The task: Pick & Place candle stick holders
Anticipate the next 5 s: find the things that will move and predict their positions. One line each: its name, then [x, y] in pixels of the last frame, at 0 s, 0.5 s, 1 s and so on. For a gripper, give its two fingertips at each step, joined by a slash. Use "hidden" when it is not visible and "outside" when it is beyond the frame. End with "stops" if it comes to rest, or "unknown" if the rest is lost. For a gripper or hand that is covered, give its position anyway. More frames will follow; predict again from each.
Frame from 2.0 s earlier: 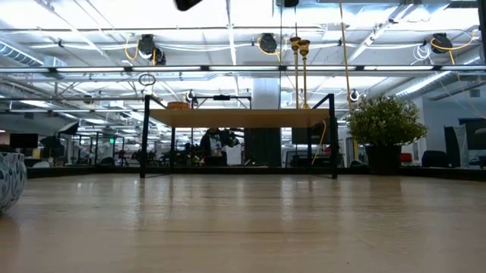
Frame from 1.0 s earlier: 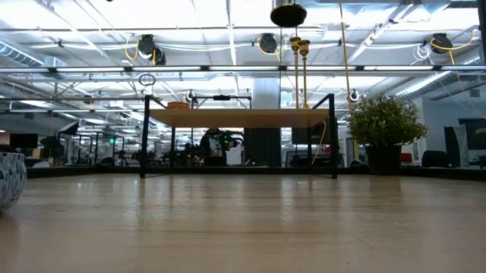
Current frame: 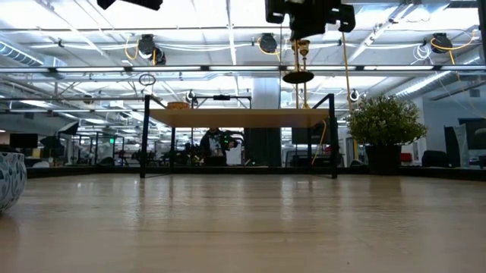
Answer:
gold candlestick holder: [297, 43] [305, 67] [303, 63] [305, 62] [308, 62] [309, 64] [309, 66] stops
robot's right gripper: [297, 33]/[298, 33] [308, 63]/[309, 63] [304, 55]/[305, 55] [306, 54]/[307, 54] [310, 53]/[311, 53] [310, 58]/[311, 58] [310, 58]/[311, 58] [310, 63]/[311, 64] stops

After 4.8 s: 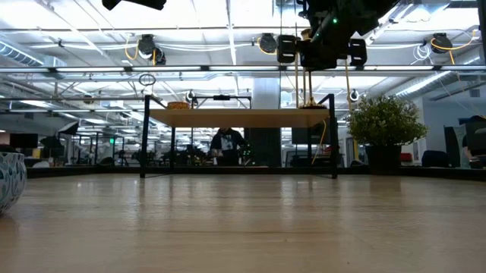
robot's left gripper: [166, 9]/[169, 4] [166, 9]/[169, 3] [166, 9]/[169, 3] [167, 9]/[169, 3] [168, 4]/outside [168, 1]/outside outside outside outside outside outside
robot's right gripper: [310, 64]/[312, 64] [309, 64]/[312, 64] [309, 63]/[313, 64] [307, 63]/[314, 64] [303, 60]/[318, 61] [303, 56]/[319, 57] [305, 46]/[321, 47] [302, 17]/[317, 21] outside outside outside

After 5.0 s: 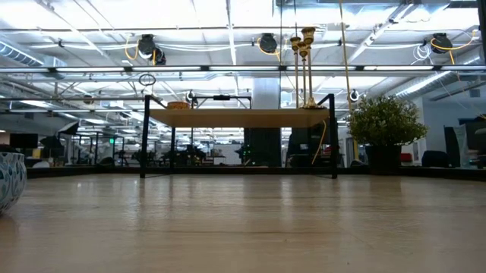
robot's right gripper: outside [339, 40]/[339, 40] [364, 35]/[364, 35] [351, 25]/[351, 25] [352, 39]/[352, 39] [357, 34]/[357, 34] [359, 28]/[359, 28] [344, 12]/[344, 12] [340, 6]/[340, 6] outside outside/[210, 38]

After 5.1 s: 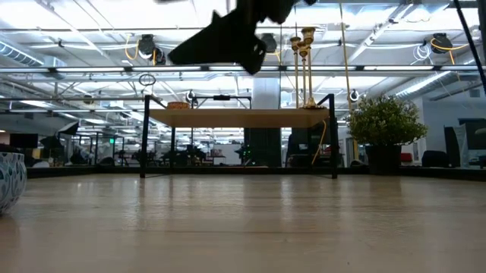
robot's left gripper: outside outside outside outside outside outside outside [46, 99]/outside [25, 136]/outside [13, 135]/outside [15, 118]/[86, 98]
robot's right gripper: [195, 4]/[200, 59] [99, 22]/[127, 75] [64, 51]/[101, 95] [67, 55]/[103, 96] outside outside outside outside outside outside outside

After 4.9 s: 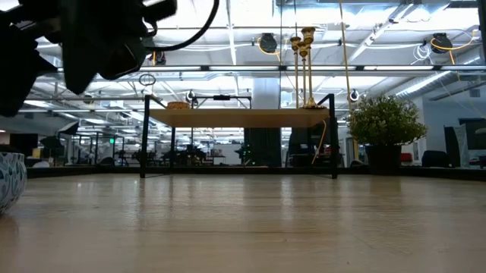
robot's left gripper: [3, 117]/[71, 92] [10, 114]/[87, 96] outside outside outside outside/[47, 64] outside/[17, 84] outside/[22, 142] outside outside/[14, 190] outside/[42, 188]

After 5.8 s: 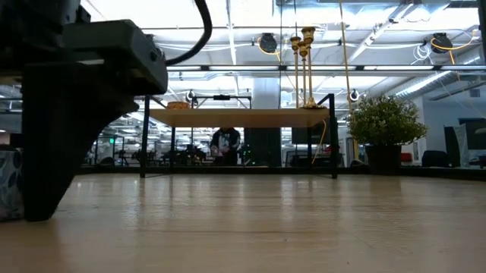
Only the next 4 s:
leaf-patterned ceramic bowl: [11, 184] [12, 184] [27, 177] [43, 182] [62, 182] [65, 182] [68, 182] [71, 182] [74, 182]
robot's left gripper: outside/[35, 215] outside/[35, 230] outside/[32, 214] outside/[43, 180] outside/[61, 174] outside/[93, 179] [45, 179]/[119, 175] [42, 179]/[117, 175] [39, 179]/[115, 174]

